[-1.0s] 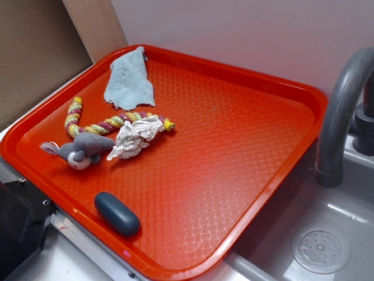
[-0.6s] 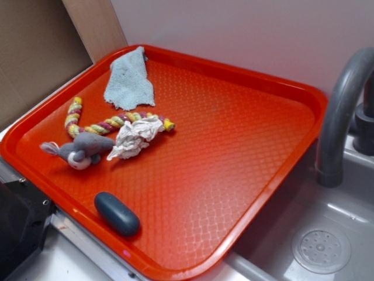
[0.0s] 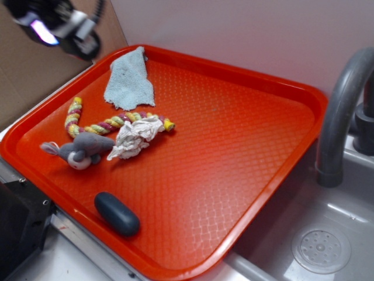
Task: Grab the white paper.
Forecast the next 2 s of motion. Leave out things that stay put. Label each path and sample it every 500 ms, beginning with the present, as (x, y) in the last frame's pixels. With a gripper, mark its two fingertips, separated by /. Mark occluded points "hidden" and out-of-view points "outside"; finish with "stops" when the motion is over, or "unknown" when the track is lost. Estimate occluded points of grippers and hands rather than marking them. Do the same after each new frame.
crumpled white paper: (136, 137) (136, 137) (135, 137) (130, 134) (124, 130)
robot's right gripper: (64, 38)/(93, 48) (116, 93)/(143, 114) (123, 123)/(148, 149) (140, 138)/(162, 163) (123, 123)/(138, 139)

